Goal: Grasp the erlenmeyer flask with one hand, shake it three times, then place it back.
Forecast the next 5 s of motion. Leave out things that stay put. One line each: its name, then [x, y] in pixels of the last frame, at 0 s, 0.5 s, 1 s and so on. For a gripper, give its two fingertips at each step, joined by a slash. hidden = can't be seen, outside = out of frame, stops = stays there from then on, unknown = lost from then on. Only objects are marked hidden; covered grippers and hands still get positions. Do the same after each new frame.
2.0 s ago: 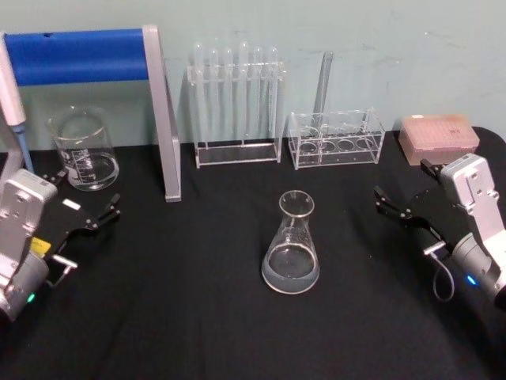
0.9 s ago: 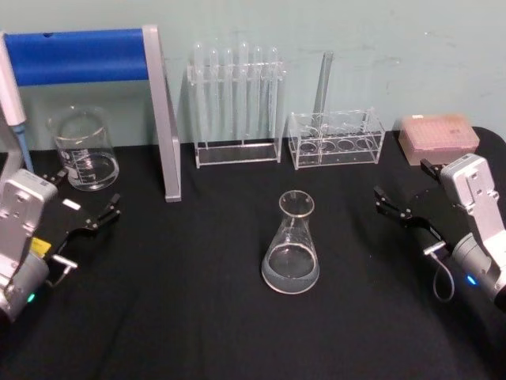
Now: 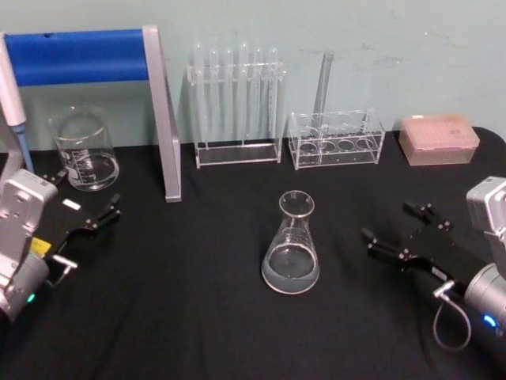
glass erlenmeyer flask: [292, 248] [292, 248] [292, 248] [292, 248] [292, 248] [292, 248] [292, 248] [296, 244] [301, 235] [309, 213] [298, 219]
robot's right gripper: [367, 232]/[407, 204] [331, 255]/[367, 224] [301, 244]/[338, 215] [281, 232]/[318, 203] [271, 219]/[310, 191] [270, 219]/[309, 191] [273, 216]/[305, 193] [281, 210]/[298, 197] [286, 201]/[304, 189] [296, 172]/[315, 159] [299, 167]/[318, 155]

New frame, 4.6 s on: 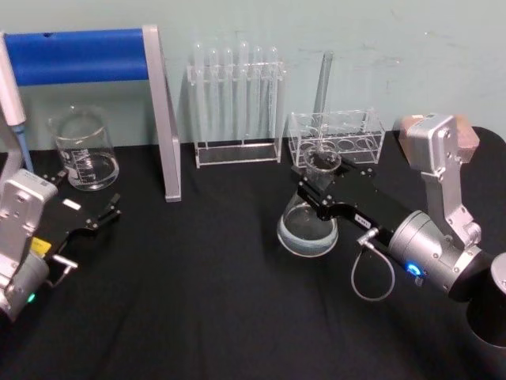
glass erlenmeyer flask: [311, 208] [295, 222] [279, 236] [264, 249] [257, 259] [287, 224] [321, 191] [345, 177] [335, 184] [300, 213] [277, 235]
robot's right gripper: [298, 169]/[317, 156] [299, 167]/[318, 155] [276, 183]/[295, 169] [240, 218]/[257, 200] [231, 231]/[248, 211] [267, 186]/[285, 171] [318, 146]/[337, 135] [347, 132]/[367, 123] [329, 143]/[349, 133] [283, 174]/[302, 160] [252, 207]/[269, 189]

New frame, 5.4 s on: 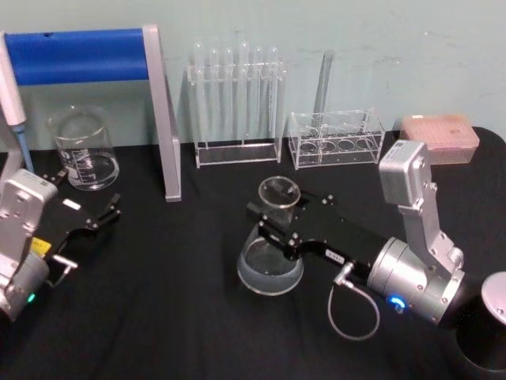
glass erlenmeyer flask: [272, 242] [304, 202] [338, 176] [361, 167] [349, 174] [315, 196] [278, 228] [268, 244] [282, 227] [315, 192] [345, 173]
robot's right gripper: [254, 204]/[272, 187] [288, 164]/[307, 151] [326, 138]/[347, 128] [353, 127]/[374, 119] [341, 134]/[361, 125] [299, 157]/[318, 145] [261, 191]/[279, 176] [246, 212]/[264, 194] [264, 189]/[283, 174] [306, 150]/[326, 139] [338, 133]/[358, 124]

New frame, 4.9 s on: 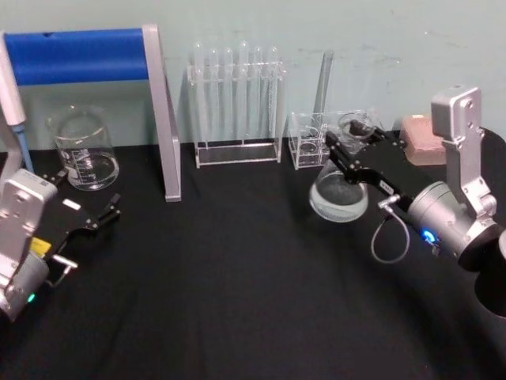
glass erlenmeyer flask: [343, 173] [353, 170] [327, 186] [311, 197] [304, 206] [297, 219] [294, 232] [292, 239] [290, 244] stops
robot's right gripper: [333, 135]/[353, 125] [343, 131]/[363, 123] [316, 146]/[336, 135] [298, 158]/[317, 146] [291, 167]/[311, 155] [282, 182]/[301, 170] [278, 198]/[296, 185] [276, 205]/[294, 192] [274, 211]/[292, 198] [274, 212]/[292, 199] [269, 216]/[297, 195]

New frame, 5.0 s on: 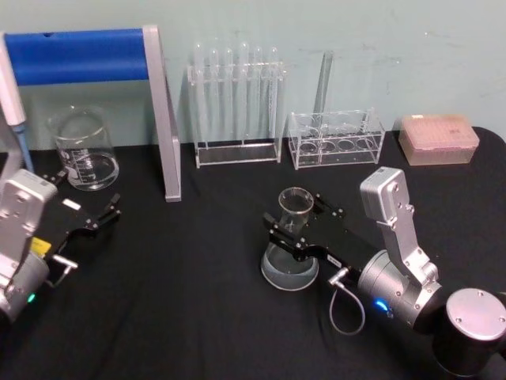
robot's right gripper: [269, 216]/[297, 195] [264, 221]/[303, 192] [278, 231]/[316, 200] [318, 252]/[355, 220] [361, 206]/[404, 184] [360, 172]/[405, 154] [357, 177]/[401, 159] stops

